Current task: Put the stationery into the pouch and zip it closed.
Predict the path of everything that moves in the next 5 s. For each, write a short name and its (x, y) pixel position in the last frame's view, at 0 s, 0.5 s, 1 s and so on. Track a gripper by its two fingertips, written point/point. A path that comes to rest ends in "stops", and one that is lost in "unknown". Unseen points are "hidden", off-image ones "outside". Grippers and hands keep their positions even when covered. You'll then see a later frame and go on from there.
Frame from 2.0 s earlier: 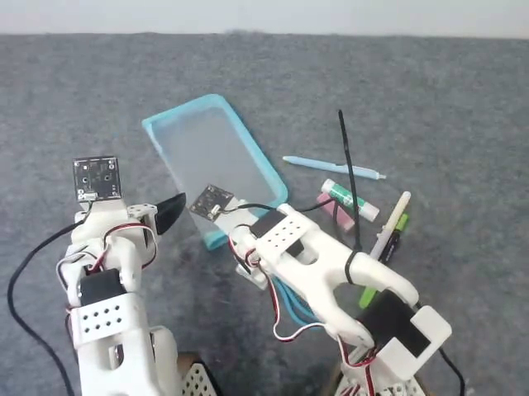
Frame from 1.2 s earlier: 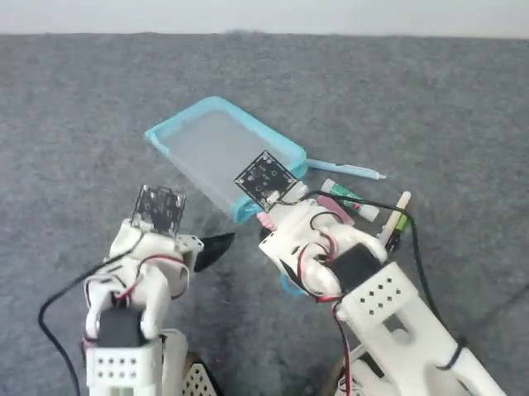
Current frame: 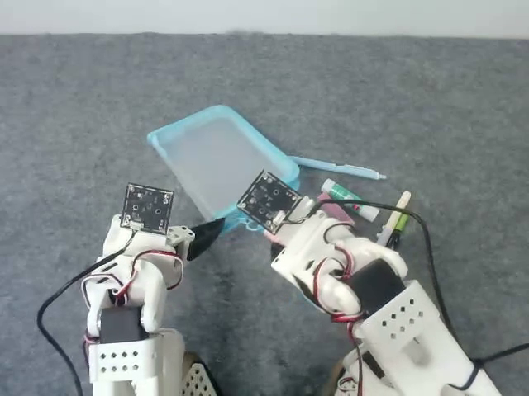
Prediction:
blue mesh zipper pouch: (223, 165) (255, 167) (248, 169) (245, 171) (243, 164) (239, 159) (235, 153) stops
left gripper: (226, 218)/(223, 224) (212, 216)/(210, 223) (246, 237)/(242, 242) (252, 236)/(249, 242) (250, 223)/(247, 229) (236, 216)/(234, 222) (222, 210)/(220, 215) stops
right gripper: (279, 243)/(286, 237) (300, 230)/(307, 224) (284, 241)/(290, 235) (276, 246)/(283, 240) (279, 248)/(285, 243) (264, 249)/(272, 243) (250, 250)/(258, 243) (245, 260)/(258, 247) (246, 262)/(264, 246) (257, 248)/(273, 235) (263, 243)/(278, 232)

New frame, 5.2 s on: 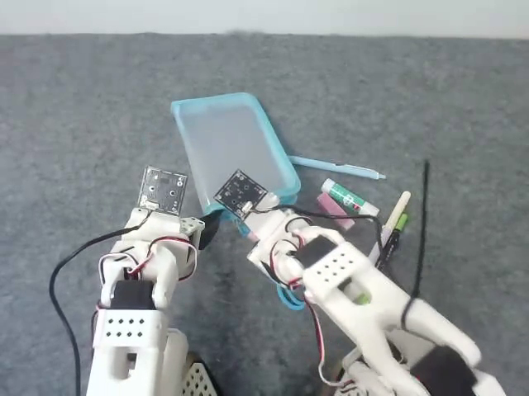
blue mesh zipper pouch: (235, 153) (233, 152) (235, 151) (243, 151) (254, 155) (265, 158) stops
left gripper: (222, 210)/(220, 215) (222, 209)/(220, 215) (224, 209)/(221, 215) (227, 210)/(225, 216) (218, 205)/(217, 211) (210, 199)/(209, 206) (187, 192)/(188, 199) (171, 188)/(173, 195) (171, 188)/(173, 195) (177, 190)/(179, 196) (194, 196)/(195, 202)
right gripper: (262, 246)/(277, 234) (259, 246)/(268, 238) (263, 244)/(269, 238) (270, 234)/(278, 228) (263, 251)/(275, 240) (255, 267)/(272, 252) (245, 265)/(263, 249) (242, 253)/(260, 239) (246, 254)/(256, 245) (253, 247)/(260, 241) (265, 231)/(272, 225)

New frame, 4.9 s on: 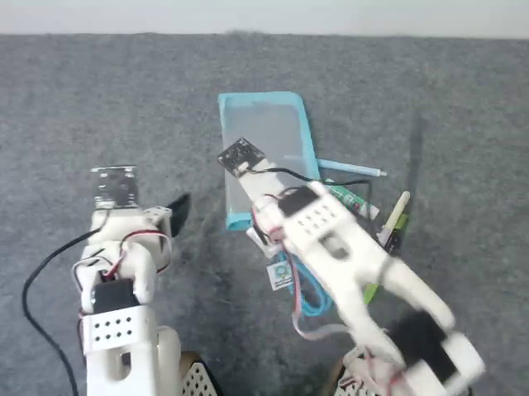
blue mesh zipper pouch: (268, 159) (272, 162) (277, 166) (279, 169) (276, 171) (274, 170) (282, 174) (303, 193) (277, 185) (248, 172) (225, 162)
left gripper: (189, 193)/(190, 200) (213, 208)/(213, 214) (238, 222)/(237, 228) (250, 230)/(248, 235) (246, 226)/(244, 232) (249, 220)/(247, 226) (241, 213)/(240, 218) (221, 203)/(224, 207) (201, 200)/(208, 204) (185, 197)/(192, 200) (173, 195)/(179, 197)
right gripper: (264, 230)/(271, 224) (268, 233)/(275, 227) (271, 235)/(278, 229) (274, 237)/(280, 231) (273, 238)/(280, 232) (271, 245)/(277, 239) (264, 260)/(271, 255) (260, 272)/(267, 267) (273, 256)/(279, 250) (289, 235)/(295, 229) (307, 215)/(313, 210)

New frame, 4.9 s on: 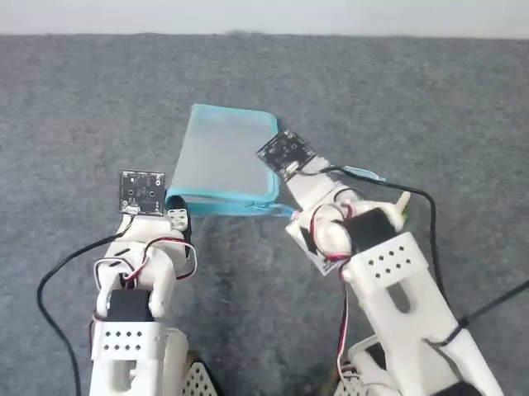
blue mesh zipper pouch: (226, 162) (223, 162) (221, 162) (220, 162) (218, 163) (212, 163) stops
green and black highlighter: (384, 261) (384, 261) (384, 261) (384, 261) (385, 262) (394, 266) (411, 255) (408, 244) (404, 234) (404, 225) (406, 220)
cream and lilac pen: (385, 235) hidden (385, 235) (385, 235) (386, 236) (391, 240) (402, 226) (395, 210) (389, 194) (386, 185) (387, 186)
left gripper: (173, 195)/(179, 197) (169, 195)/(176, 197) (166, 195)/(173, 197) (166, 196)/(173, 198) (166, 198)/(172, 200) (160, 199)/(167, 200) stops
right gripper: (302, 219)/(308, 213) (316, 218)/(333, 207) (341, 222)/(365, 210) (365, 236)/(391, 231) (378, 256)/(406, 256) (384, 255)/(410, 257) (402, 246)/(422, 249) (400, 239)/(417, 241) (398, 233)/(411, 233) (398, 227)/(409, 226) (401, 222)/(412, 221)

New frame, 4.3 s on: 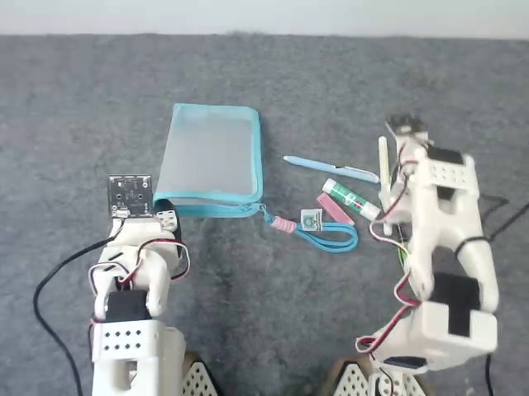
blue mesh zipper pouch: (212, 163) (212, 163) (212, 163) (212, 163) (211, 162) (209, 159) (219, 158) (229, 157) (234, 158) stops
green and black highlighter: (403, 228) (405, 222) (408, 216) (389, 220) (301, 250) (279, 237) hidden hidden hidden (230, 146) (229, 147)
left gripper: (160, 199)/(167, 200) (161, 199)/(167, 200) (161, 200)/(168, 201) (161, 200)/(168, 201) (161, 200)/(168, 201) (165, 201)/(172, 202) (185, 202)/(191, 204) (205, 204)/(210, 206) (207, 205)/(212, 207) (202, 206)/(207, 208) (198, 206)/(203, 208)
right gripper: (397, 229)/(407, 229) (400, 224)/(410, 223) (403, 219)/(413, 217) (386, 224)/(395, 220) (301, 254)/(307, 248) (278, 237)/(285, 230) (264, 216)/(276, 207) (251, 194)/(266, 183) (285, 189)/(305, 179) (356, 198)/(380, 194) (380, 214)/(403, 213)

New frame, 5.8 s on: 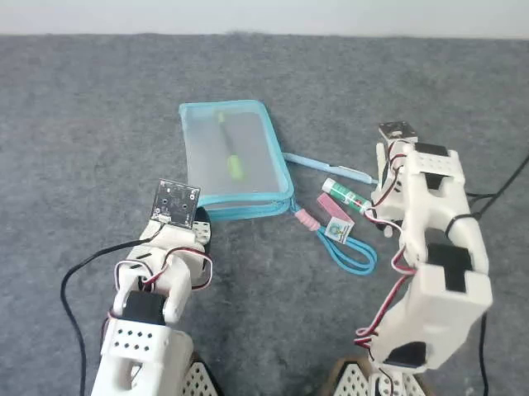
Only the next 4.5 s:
cream and lilac pen: (384, 190) (379, 185) (330, 210) (284, 241) (286, 248) (286, 239) (291, 247) (287, 227) (272, 201) hidden
right gripper: (381, 216)/(393, 215) (382, 204)/(390, 201) (342, 230)/(349, 225) (304, 261)/(310, 254) (304, 264)/(310, 257) (304, 256)/(310, 248) (303, 259)/(309, 252) (300, 240)/(305, 233) (283, 215)/(290, 209) (249, 212)/(259, 203)

